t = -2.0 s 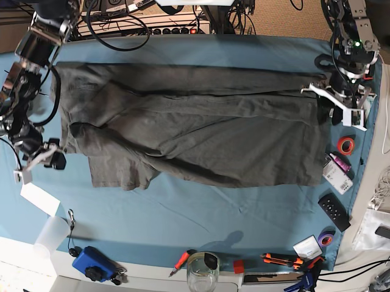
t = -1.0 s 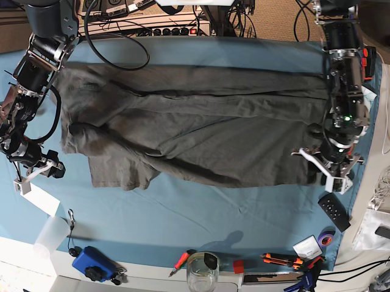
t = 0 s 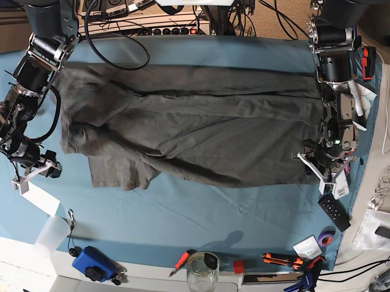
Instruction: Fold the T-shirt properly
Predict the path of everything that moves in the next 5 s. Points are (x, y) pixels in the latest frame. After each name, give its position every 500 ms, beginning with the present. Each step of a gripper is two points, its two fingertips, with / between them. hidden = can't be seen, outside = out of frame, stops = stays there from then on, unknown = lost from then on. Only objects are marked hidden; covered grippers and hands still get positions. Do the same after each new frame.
dark grey T-shirt: (192, 123) (192, 123) (192, 123) (192, 123) (192, 123) (192, 123) (192, 122) (192, 120) (191, 115) (191, 111) (189, 106)
robot's left gripper: (319, 175)/(308, 174) (318, 173)/(309, 173) (318, 174)/(309, 173) (318, 173)/(309, 173) (314, 173)/(313, 173) (317, 183)/(315, 183) (316, 177)/(315, 177) (315, 175)/(314, 175) (313, 170)/(312, 170) (313, 156)/(312, 156) (323, 148)/(322, 148)
robot's right gripper: (63, 169)/(55, 166) (67, 161)/(60, 157) (98, 161)/(92, 158) (105, 168)/(97, 166) (100, 167)/(99, 167) (95, 181)/(95, 181) (86, 178)/(86, 178) (80, 165)/(79, 165) (63, 155)/(62, 154) (64, 140)/(63, 140) (57, 135)/(57, 134)

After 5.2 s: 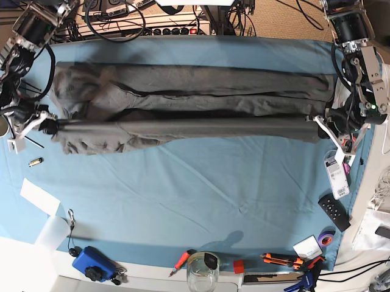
dark grey T-shirt: (188, 104) (185, 102) (180, 100) (180, 100) (180, 100) (180, 101) (180, 101) (181, 101) (183, 101) (183, 100) (180, 99)
robot's left gripper: (322, 139)/(321, 139) (322, 123)/(321, 123) (342, 126)/(341, 126) (336, 133)/(335, 133) (317, 154)/(300, 150) (308, 145)/(292, 141) (299, 140)/(284, 135) (300, 136)/(299, 136) (317, 135)/(316, 134) (329, 123)/(328, 123) (317, 106)/(316, 105)
robot's right gripper: (57, 127)/(57, 127) (59, 116)/(58, 116) (43, 106)/(42, 106) (45, 101)/(45, 101) (45, 101)/(45, 101) (45, 101)/(45, 101) (45, 101)/(45, 101) (44, 103)/(44, 103) (45, 104)/(44, 104) (45, 105)/(44, 104) (46, 98)/(46, 98)

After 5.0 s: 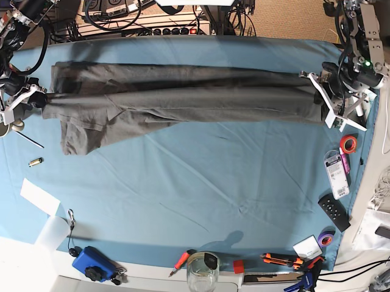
dark grey T-shirt: (180, 99) (180, 99) (180, 99) (180, 99) (180, 99) (180, 99) (155, 100) (144, 101) (136, 102) stops
robot's left gripper: (317, 106)/(316, 105) (329, 111)/(317, 107) (329, 122)/(308, 117) (327, 104)/(308, 103) (313, 102)/(308, 102) (309, 103)/(306, 103) (263, 118)/(260, 116) (192, 124)/(189, 121) (144, 115)/(141, 112) (137, 123)/(134, 121) (127, 114)/(125, 111)

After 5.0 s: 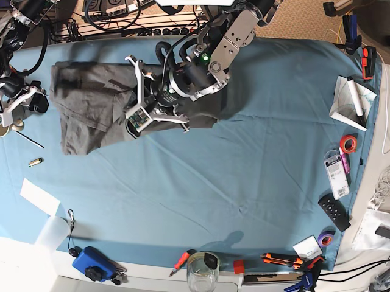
dark grey T-shirt: (134, 102) (134, 102) (134, 102) (134, 102) (134, 102) (134, 102) (134, 102) (135, 102) (132, 109) (120, 134) (135, 142)
robot's left gripper: (127, 114)/(125, 111) (140, 132)/(126, 114) (213, 151)/(209, 149) (261, 147)/(257, 145) (261, 132)/(257, 131) (267, 126)/(263, 124) (267, 120)/(263, 119) (267, 120)/(263, 119) (270, 117)/(266, 115) (277, 112)/(273, 111) (293, 114)/(289, 113)
robot's right gripper: (49, 104)/(42, 103) (48, 104)/(42, 103) (47, 107)/(41, 106) (43, 122)/(37, 121) (43, 118)/(30, 116) (66, 122)/(54, 120) (81, 117)/(72, 114) (95, 116)/(90, 114) (88, 125)/(86, 125) (71, 165)/(69, 164) (100, 184)/(99, 184)

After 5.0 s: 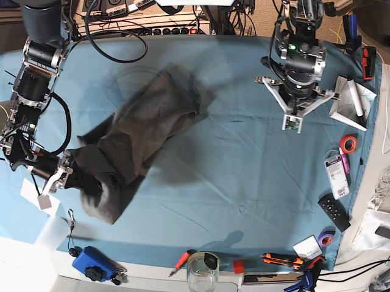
dark grey T-shirt: (135, 142) (152, 127) (157, 122) (155, 122) (154, 122) (154, 122) (154, 122) (157, 122) (159, 120) (158, 117) (157, 114)
robot's left gripper: (293, 114)/(289, 113) (308, 111)/(304, 110) (307, 112)/(302, 112) (306, 108)/(302, 108) (305, 104)/(301, 104) (305, 104)/(301, 104) (305, 105)/(301, 105) (305, 108)/(301, 107) (304, 109)/(300, 108) (305, 109)/(301, 109) (282, 115)/(278, 114)
robot's right gripper: (100, 184)/(99, 184) (140, 146)/(139, 147) (150, 128)/(149, 130) (158, 128)/(153, 136) (114, 160)/(106, 166) (103, 184)/(96, 184) (125, 157)/(125, 157) (135, 152)/(135, 152) (156, 121)/(156, 121) (144, 103)/(144, 103) (167, 108)/(166, 108)

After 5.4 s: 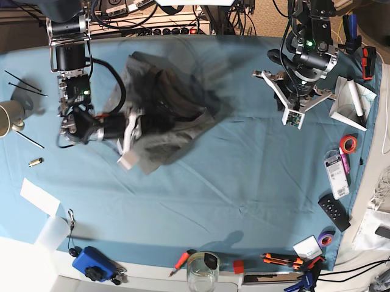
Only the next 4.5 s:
robot's left gripper: (283, 113)/(279, 112) (310, 112)/(306, 110) (329, 95)/(326, 95) (340, 48)/(336, 47) (332, 8)/(330, 8) outside outside outside outside outside
robot's right gripper: (171, 116)/(171, 116) (120, 151)/(120, 151) (89, 109)/(89, 110) (89, 57)/(89, 58) (104, 7)/(104, 7) outside outside outside outside outside

